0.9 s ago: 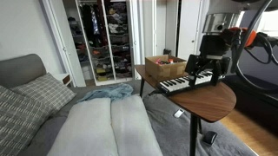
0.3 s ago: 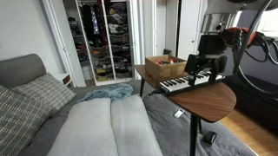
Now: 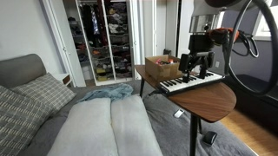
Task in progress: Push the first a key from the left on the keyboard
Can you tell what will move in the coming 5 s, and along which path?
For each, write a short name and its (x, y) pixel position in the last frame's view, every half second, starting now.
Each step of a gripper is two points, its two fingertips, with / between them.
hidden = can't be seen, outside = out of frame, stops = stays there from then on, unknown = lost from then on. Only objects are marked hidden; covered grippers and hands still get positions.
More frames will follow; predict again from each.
gripper: (201, 78)/(186, 82) (188, 77)/(175, 81) (185, 73)/(173, 77) (181, 77)/(176, 79) (178, 82)/(178, 82) (177, 85)/(177, 85) (176, 85)/(176, 85) (177, 86)/(177, 86) (177, 87)/(177, 87) (177, 87)/(176, 87) (175, 83)/(175, 83)

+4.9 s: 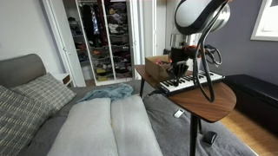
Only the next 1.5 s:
gripper: (176, 85)/(176, 85) (175, 73)/(173, 74) (181, 62)/(172, 64) (193, 51)/(178, 55)

